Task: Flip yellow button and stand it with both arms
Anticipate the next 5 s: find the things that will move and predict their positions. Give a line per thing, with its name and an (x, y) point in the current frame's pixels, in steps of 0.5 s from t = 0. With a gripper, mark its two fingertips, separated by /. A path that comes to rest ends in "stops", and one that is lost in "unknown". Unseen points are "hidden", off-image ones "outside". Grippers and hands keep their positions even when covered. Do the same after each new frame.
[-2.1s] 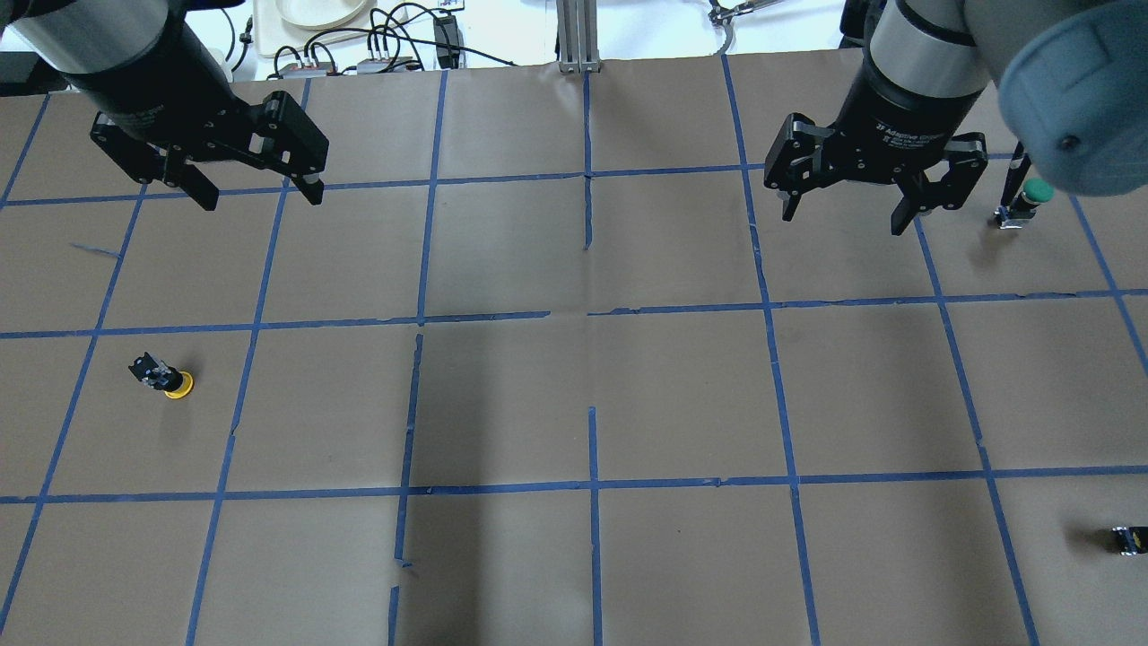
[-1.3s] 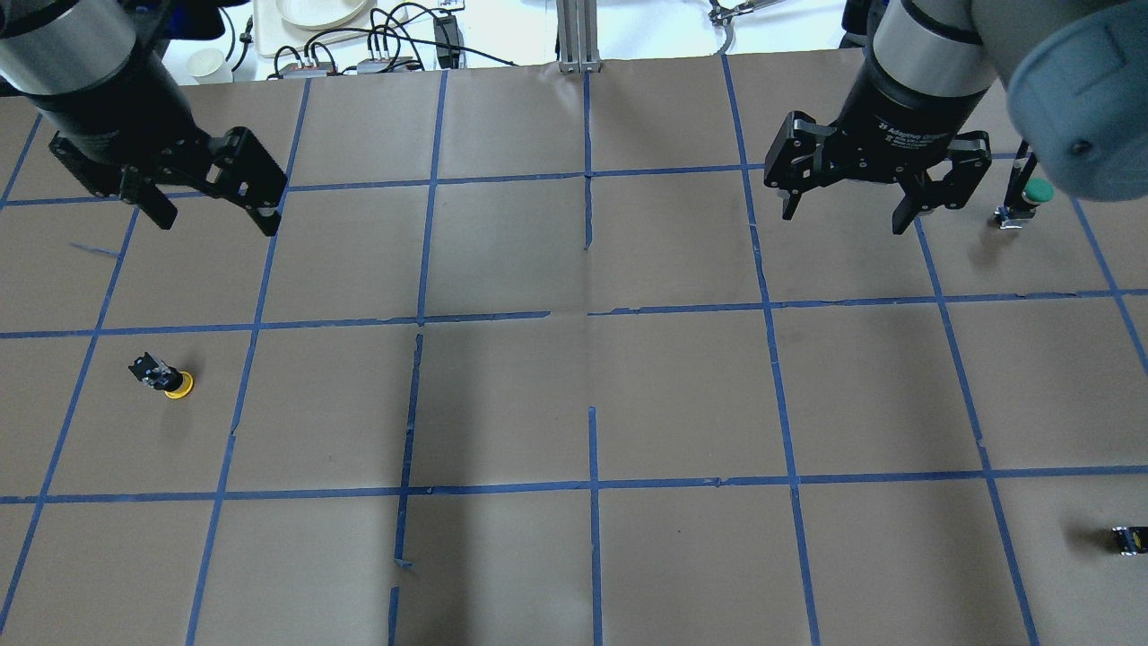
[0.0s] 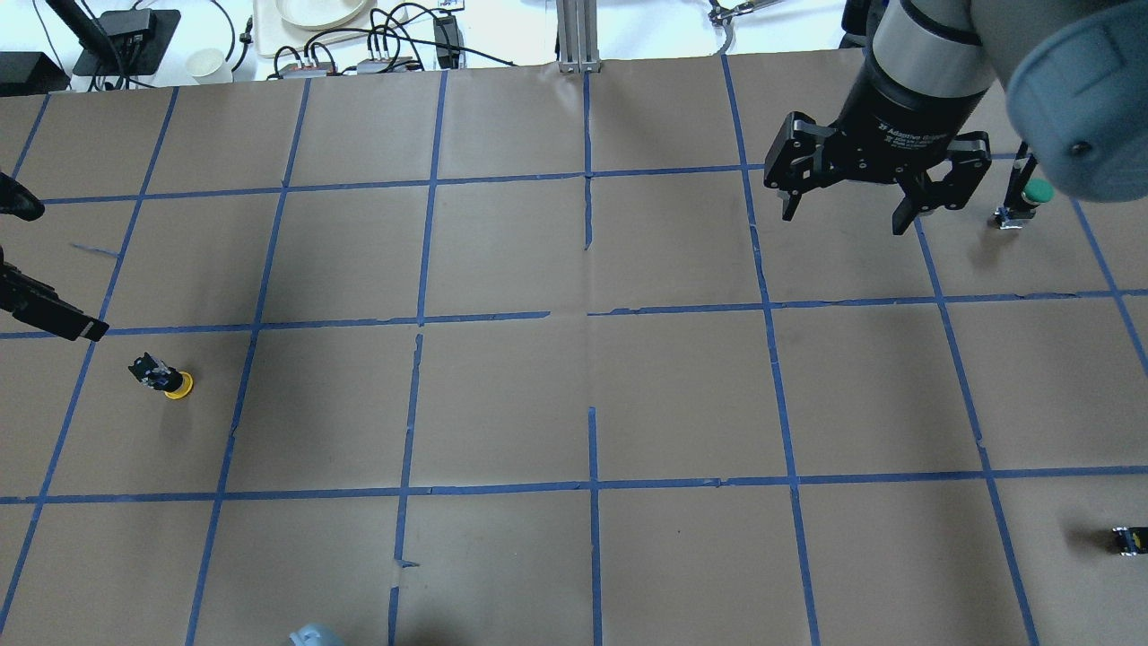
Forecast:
yellow push button: (161, 377) (161, 377) (161, 377) (161, 377) (161, 377) (161, 377) (172, 370) (197, 351) (219, 336) (295, 274) (446, 185)
robot's left gripper: (42, 297)/(96, 329) (90, 322)/(128, 366) (96, 343)/(129, 387) (121, 355)/(152, 397) (127, 352)/(156, 391) (131, 356)/(153, 384) (131, 360)/(146, 378) (133, 350)/(148, 369) (188, 313)/(204, 323) (303, 240)/(321, 237) (424, 198)/(436, 179)
robot's right gripper: (794, 208)/(892, 223) (794, 208)/(892, 223) (794, 209)/(891, 224) (794, 208)/(892, 223) (795, 206)/(892, 221) (795, 207)/(893, 222) (795, 207)/(892, 222) (795, 203)/(892, 218) (800, 184)/(891, 212) (722, 166)/(784, 239) (657, 116)/(693, 205)

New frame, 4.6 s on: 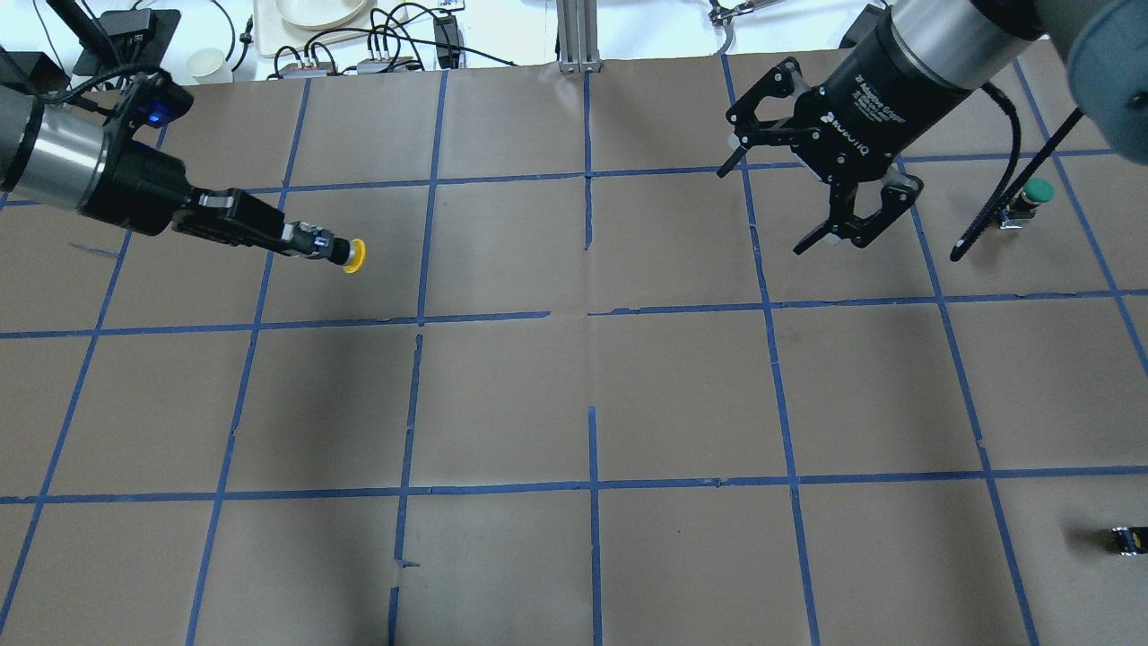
yellow push button: (326, 248) (485, 164) (519, 135) (533, 113) (533, 102) (533, 106) (534, 116) stops
robot's left gripper: (337, 231)/(354, 224) (451, 183)/(461, 159) (498, 136)/(499, 101) (502, 140)/(502, 105) (502, 128)/(500, 91) (503, 130)/(501, 93) (505, 141)/(503, 106) stops
robot's right gripper: (703, 156)/(758, 235) (649, 107)/(681, 196) (629, 71)/(650, 167) (615, 47)/(634, 148) (592, 48)/(612, 151) (580, 38)/(597, 139) (570, 39)/(584, 132) (571, 53)/(585, 138) (572, 72)/(584, 150) (568, 94)/(575, 139) (568, 93)/(575, 137)

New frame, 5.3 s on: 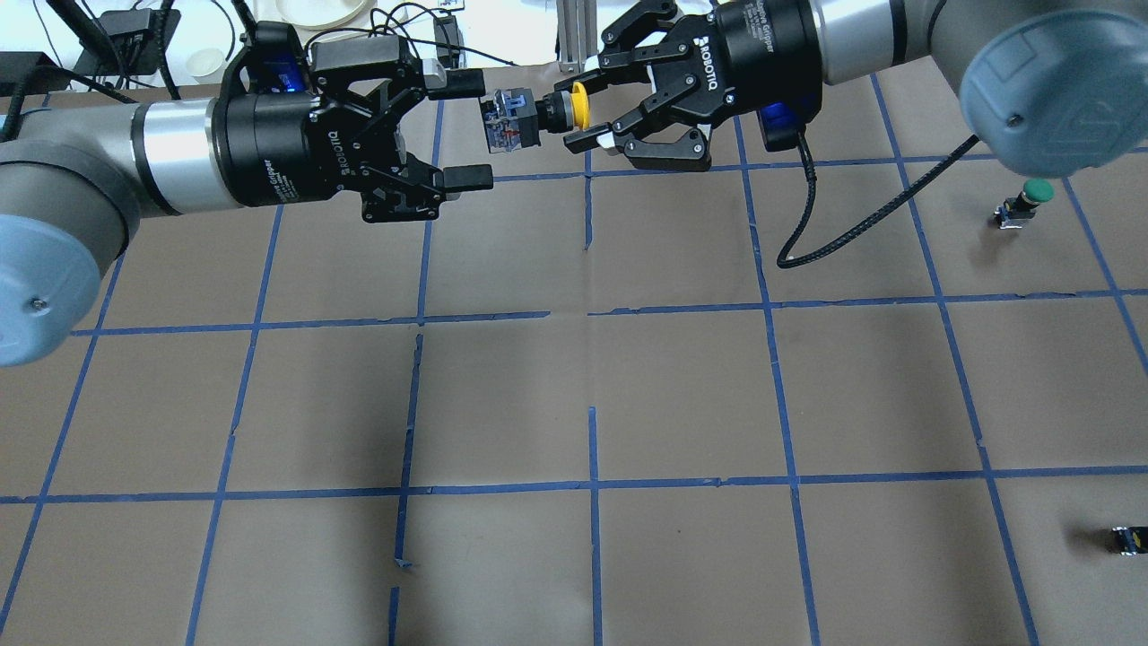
yellow push button: (535, 115) (651, 159) (771, 212) (897, 267) (1020, 303) (1051, 305) (1056, 307) (1065, 324) (1072, 346) (1087, 359) (1092, 364)
robot's left gripper: (495, 168)/(488, 85) (475, 191)/(481, 107) (434, 239)/(474, 180) (342, 272)/(418, 249) (241, 242)/(332, 240) (226, 221)/(320, 223) (228, 205)/(323, 204) (236, 198)/(330, 192) stops
robot's right gripper: (573, 90)/(580, 134) (674, 90)/(682, 131) (776, 176)/(798, 207) (917, 241)/(947, 261) (1028, 276)/(1063, 293) (1052, 271)/(1081, 290) (1059, 280)/(1087, 300) (1066, 293)/(1093, 314) (1072, 314)/(1099, 335) (1091, 323)/(1118, 344) (1095, 330)/(1122, 352)

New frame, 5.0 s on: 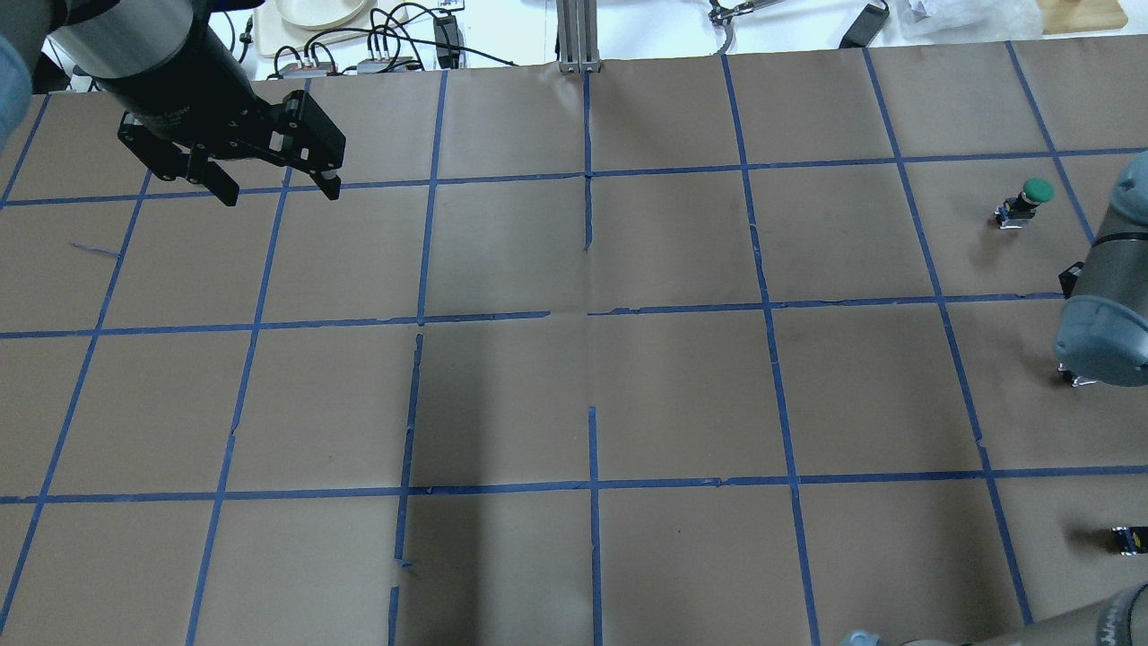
robot's right gripper: (1094, 330)/(1122, 352) (1091, 330)/(1119, 353) (1085, 319)/(1132, 356) (1084, 288)/(1146, 337) (1053, 248)/(1130, 288) (982, 216)/(1076, 237) (841, 244)/(941, 247) (811, 264)/(911, 271) (845, 276)/(948, 281) (838, 272)/(940, 278) (826, 270)/(927, 277)

